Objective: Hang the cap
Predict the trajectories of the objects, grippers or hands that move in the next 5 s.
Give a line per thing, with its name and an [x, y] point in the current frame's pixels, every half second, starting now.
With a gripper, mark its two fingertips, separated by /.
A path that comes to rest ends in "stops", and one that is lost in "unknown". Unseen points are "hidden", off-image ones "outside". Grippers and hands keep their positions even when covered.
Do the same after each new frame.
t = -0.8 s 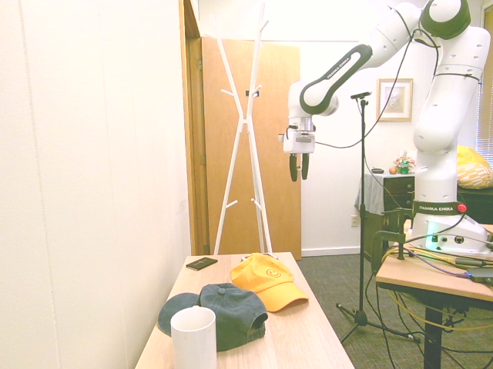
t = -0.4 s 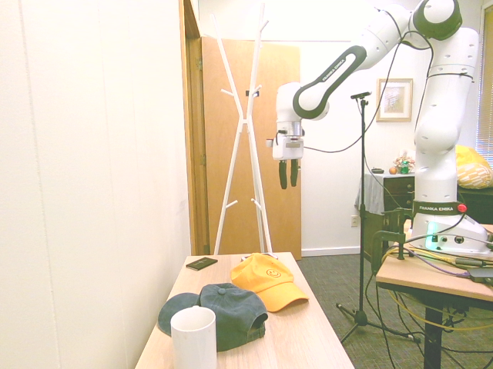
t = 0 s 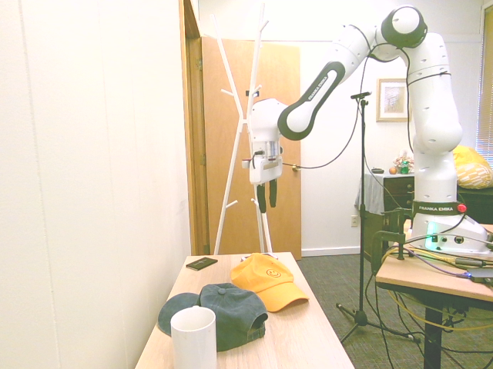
yellow smiley cap: [268, 282] [268, 282] [268, 282] [268, 282] [269, 282] [270, 282] [265, 254] [258, 220] [253, 181] [250, 138] [247, 106]
robot gripper: [263, 212]/[273, 207] [249, 251]/[258, 241] [249, 259]/[258, 249] [250, 261]/[257, 253] [253, 260]/[255, 257] [255, 259]/[256, 257] [252, 234]/[254, 232] [249, 204]/[251, 202] [247, 168]/[249, 166] [245, 127]/[247, 126] [243, 96]/[245, 95]

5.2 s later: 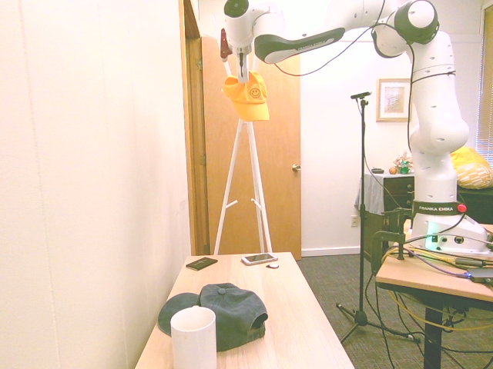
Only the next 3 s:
yellow smiley cap: [246, 95] [250, 90] [254, 94] [257, 104] [259, 112] [258, 114] [257, 116]
robot gripper: [243, 85]/[245, 84] [246, 80]/[248, 78] [248, 84]/[249, 83] [249, 96]/[250, 94] [249, 105]/[251, 103] [249, 106]/[252, 104] [243, 105]/[248, 101]

